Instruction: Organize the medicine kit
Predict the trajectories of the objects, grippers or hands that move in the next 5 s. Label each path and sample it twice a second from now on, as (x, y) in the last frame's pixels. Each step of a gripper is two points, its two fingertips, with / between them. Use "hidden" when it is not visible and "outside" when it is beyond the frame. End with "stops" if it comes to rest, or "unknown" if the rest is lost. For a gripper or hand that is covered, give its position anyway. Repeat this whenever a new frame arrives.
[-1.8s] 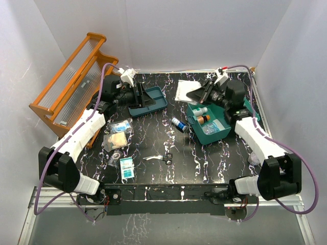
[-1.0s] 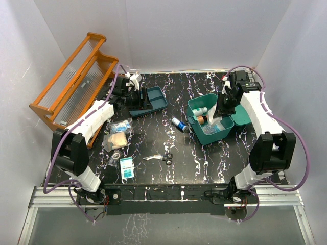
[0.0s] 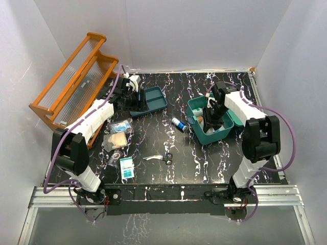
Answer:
green medicine box with lid: (218, 118) (218, 118) (218, 118) (217, 118) (217, 119) (217, 119) (217, 119) (217, 119) (217, 119) (215, 110) (214, 111)
robot's right gripper: (204, 133)/(208, 133) (206, 124)/(219, 124) (206, 120)/(216, 121) (201, 127)/(215, 130) (200, 129)/(211, 131) (201, 112)/(214, 115) (187, 113)/(197, 113) (185, 111)/(192, 110) (188, 109)/(189, 108) (186, 111)/(187, 111) (186, 118)/(191, 114)

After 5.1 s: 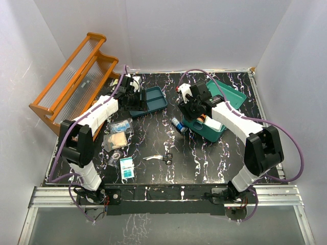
bag of beige gloves: (116, 141) (116, 141) (116, 141) (123, 130) (132, 113) (139, 107) (141, 107) (152, 104) (184, 94) (214, 103) (213, 112)
robot's left gripper: (136, 110)/(147, 110) (117, 122)/(128, 119) (111, 139)/(120, 137) (118, 138)/(119, 138) (127, 120)/(128, 120) (138, 106)/(139, 106) (140, 107)/(141, 107) (132, 112)/(139, 108) (127, 115)/(136, 111) (128, 114)/(137, 111) (134, 111)/(142, 108)
robot's right gripper: (185, 118)/(192, 113) (182, 103)/(194, 99) (178, 101)/(188, 101) (177, 101)/(185, 102) (164, 102)/(175, 104) (146, 107)/(155, 109) (142, 106)/(147, 107) (147, 104)/(148, 105) (189, 91)/(190, 91) (217, 100)/(219, 101) (217, 105)/(219, 106)

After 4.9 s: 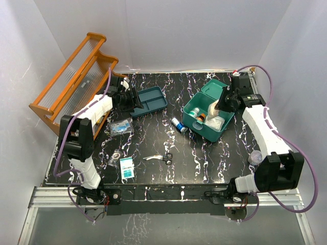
bag of beige gloves: (214, 111) (211, 118) (211, 121) stops
robot's left gripper: (134, 111)/(143, 107) (136, 108)/(144, 104) (136, 108)/(145, 105) (136, 109)/(144, 106) (135, 110)/(143, 107) (134, 111)/(142, 108) (131, 110)/(140, 107) (119, 115)/(129, 111) (112, 129)/(122, 125) (114, 129)/(121, 126) (118, 128)/(119, 127)
robot's right gripper: (216, 107)/(218, 108) (212, 114)/(214, 115) (213, 118)/(219, 121) (219, 108)/(227, 114) (212, 119)/(218, 122) (209, 119)/(218, 125) (212, 111)/(220, 119) (209, 100)/(219, 107) (204, 92)/(214, 97) (199, 93)/(208, 96) (193, 94)/(201, 98)

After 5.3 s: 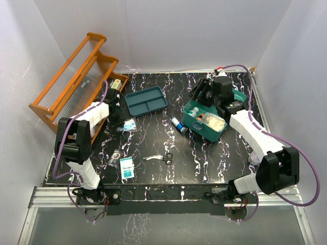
clear bag of blue wipes: (127, 126) (144, 113) (149, 110) (150, 107) (155, 103) (185, 96) (205, 104) (211, 115) (211, 119) (212, 120) (212, 122)
robot's left gripper: (122, 126)/(123, 126) (139, 113)/(139, 113) (145, 108)/(145, 108) (145, 109)/(145, 109) (136, 114)/(143, 111) (134, 115)/(142, 112) (137, 116)/(144, 114) (139, 117)/(146, 114) stops
robot's right gripper: (188, 94)/(196, 98) (160, 104)/(170, 108) (154, 106)/(161, 109) (153, 103)/(154, 104) (159, 100)/(160, 100) (192, 90)/(193, 91) (217, 103)/(218, 103) (215, 111)/(216, 111) (220, 114)/(226, 118) (222, 106)/(231, 111) (203, 114)/(216, 118)

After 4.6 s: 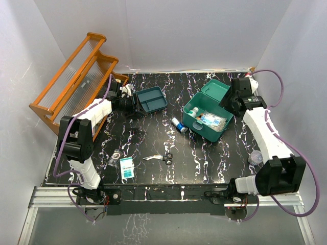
white bottle with blue label: (179, 125) (179, 125) (179, 125) (179, 125) (179, 125) (179, 125) (179, 125) (179, 125) (179, 125) (180, 125) (175, 118)
robot's left gripper: (141, 117)/(147, 114) (140, 118)/(146, 115) (140, 119)/(146, 116) (140, 119)/(146, 117) (136, 119)/(143, 117) (125, 115)/(133, 112) (110, 110)/(120, 106) (101, 111)/(119, 104) (104, 110)/(121, 104) (106, 109)/(123, 103) (108, 108)/(125, 103)
robot's right gripper: (222, 105)/(232, 111) (203, 114)/(215, 118) (208, 121)/(221, 126) (210, 120)/(222, 128) (206, 102)/(219, 109) (184, 97)/(197, 99) (159, 115)/(173, 111) (170, 124)/(178, 120) (173, 126)/(178, 122) (176, 124)/(181, 121) (176, 122)/(179, 120)

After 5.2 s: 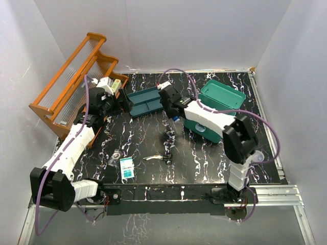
green medicine box with lid: (214, 111) (214, 111) (214, 111) (214, 111) (212, 111) (203, 113) (202, 115) stops
bag of beige gloves: hidden hidden (216, 123) (216, 123) (214, 124) (207, 126) (204, 128) (201, 129) stops
clear bag of blue wipes: hidden hidden (215, 122) (214, 122) (212, 123) (205, 125) (202, 127) (198, 129) stops
white bottle with blue label: (173, 114) (195, 105) (209, 99) (210, 99) (205, 102) (196, 105) (192, 104) (190, 109) (190, 108) (191, 111) (191, 113)
robot's left gripper: (117, 107)/(134, 103) (150, 104)/(162, 103) (174, 109)/(185, 108) (182, 112)/(190, 112) (182, 113)/(186, 114) (173, 116)/(181, 120) (167, 112)/(174, 115) (162, 107)/(173, 112) (150, 99)/(163, 101) (149, 101)/(162, 102) (148, 101)/(161, 102)
robot's right gripper: (171, 113)/(174, 112) (198, 89)/(202, 89) (208, 93)/(213, 93) (208, 93)/(212, 93) (203, 101)/(206, 100) (194, 108)/(197, 106) (188, 106)/(191, 103) (187, 111)/(189, 108) (185, 109)/(188, 107) (189, 113)/(191, 110) (189, 114)/(192, 112)

